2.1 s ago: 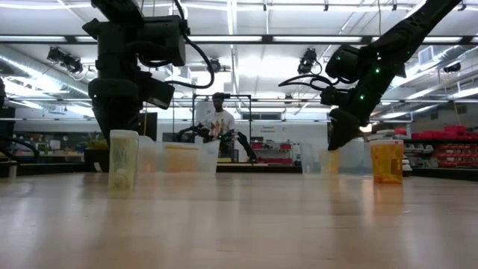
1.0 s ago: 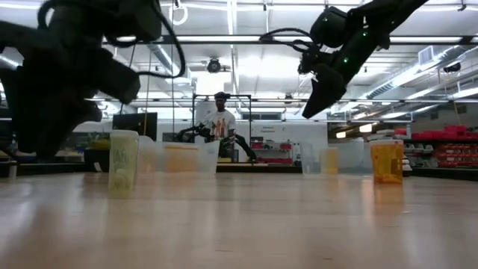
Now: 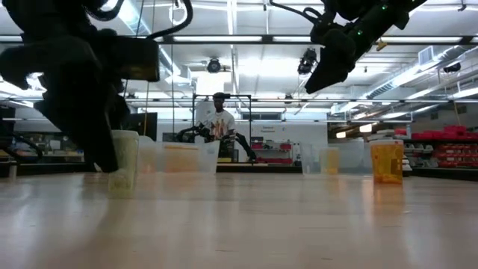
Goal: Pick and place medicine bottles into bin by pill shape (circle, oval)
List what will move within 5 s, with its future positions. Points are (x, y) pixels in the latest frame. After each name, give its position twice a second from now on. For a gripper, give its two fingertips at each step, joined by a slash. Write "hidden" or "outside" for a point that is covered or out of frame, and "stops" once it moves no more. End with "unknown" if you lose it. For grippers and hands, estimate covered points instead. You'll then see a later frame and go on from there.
pale yellow pill bottle: (123, 160) (160, 165) (197, 170) (226, 174) (225, 174) (224, 174) (224, 173) (230, 169) (257, 143) (280, 114) (290, 95)
robot's left gripper: (123, 170)/(113, 171) (141, 171)/(138, 171) (234, 132)/(238, 129) (237, 133)/(241, 129) (220, 149)/(233, 144) (213, 167)/(227, 169) (209, 175)/(217, 179) (212, 170)/(216, 175) (243, 150)/(247, 154) (272, 114)/(277, 117) (280, 102)/(286, 103)
robot's right gripper: (307, 88)/(308, 93) (307, 88)/(308, 93) (324, 100)/(324, 104) (330, 88)/(331, 93) (326, 96)/(327, 100) (333, 96)/(333, 100) (336, 72)/(336, 77) (331, 67)/(331, 72) (317, 66)/(318, 72) (317, 70)/(314, 77) (324, 60)/(316, 67)

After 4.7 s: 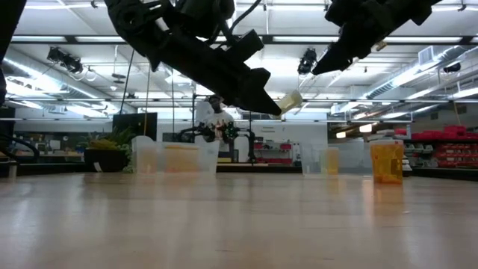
pale yellow pill bottle: (285, 105) (293, 88) (298, 75) (300, 68) (302, 64) (303, 64) (312, 82) (330, 112) (350, 142) (357, 161) (355, 161)
robot's left gripper: (274, 110)/(280, 112) (283, 96)/(288, 96) (287, 86)/(293, 87) (293, 74)/(299, 74) (293, 74)/(299, 73) (293, 74)/(299, 74) (282, 86)/(293, 88) (265, 106)/(278, 113) stops
robot's right gripper: (320, 66)/(314, 73) (324, 62)/(316, 69) (321, 70)/(315, 74) (318, 68)/(309, 74) (306, 62)/(299, 67) (306, 65)/(301, 67) (311, 74)/(306, 76) (328, 116)/(329, 116) (352, 145)/(355, 144) (356, 159)/(359, 157) (347, 141)/(352, 140)

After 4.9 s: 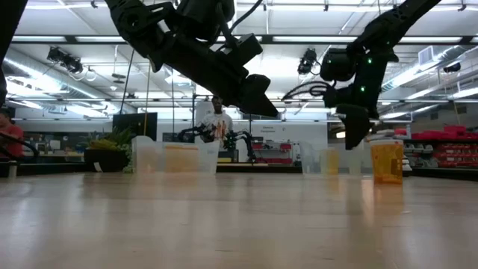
large orange pill bottle: (387, 161) (387, 161) (387, 161) (387, 161) (387, 161) (387, 161) (387, 161) (387, 161) (374, 153) (345, 132) (284, 114)
robot's left gripper: (266, 109)/(277, 114) (271, 113)/(279, 117) (271, 113)/(280, 117) (254, 120)/(259, 124) (245, 123)/(248, 125) (244, 124)/(247, 126) (244, 124)/(247, 126) (244, 124)/(247, 127) (244, 124)/(247, 127) (208, 117)/(208, 119) (194, 139)/(192, 141)
robot's right gripper: (349, 149)/(354, 148) (338, 108)/(336, 113) (371, 121)/(355, 125) (386, 144)/(367, 144) (391, 146)/(372, 144) (368, 96)/(355, 99) (399, 131)/(378, 133) (414, 154)/(391, 154) (390, 152)/(376, 152) (354, 128)/(346, 130) (283, 105)/(283, 108)

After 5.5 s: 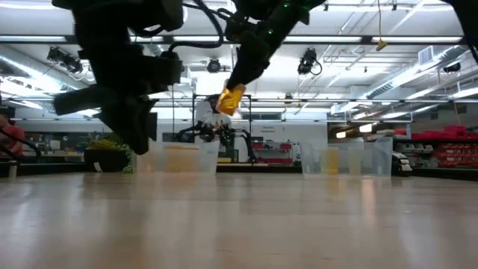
large orange pill bottle: (231, 98) (208, 93) (198, 91) (199, 120) (199, 150) (199, 157) stops
robot's left gripper: (146, 151)/(143, 154) (130, 118)/(129, 118) (127, 99)/(127, 99) (140, 87)/(140, 87) (143, 81)/(143, 81) (144, 70)/(144, 69) (144, 69)/(144, 68) (145, 61)/(145, 61) (143, 67)/(143, 67) (137, 59)/(137, 59) (127, 57)/(127, 57)
robot's right gripper: (230, 88)/(232, 92) (207, 81)/(210, 86) (198, 81)/(200, 84) (196, 114)/(200, 117) (197, 145)/(201, 147) (198, 145)/(202, 146) (196, 143)/(200, 144) (203, 110)/(206, 114) (215, 84)/(217, 89) (278, 71)/(276, 79) (324, 83)/(321, 92)

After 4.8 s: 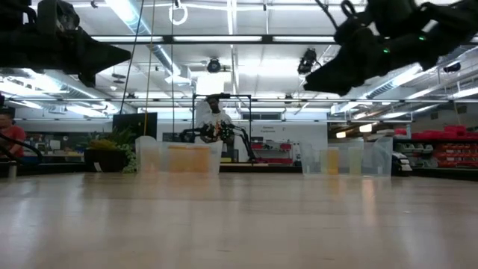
robot's left gripper: (131, 56)/(131, 56) (126, 55)/(126, 55) (124, 61)/(123, 59) stops
robot's right gripper: (305, 81)/(303, 89) (345, 88)/(341, 97) (346, 94)/(343, 98) (347, 99)/(343, 99) stops

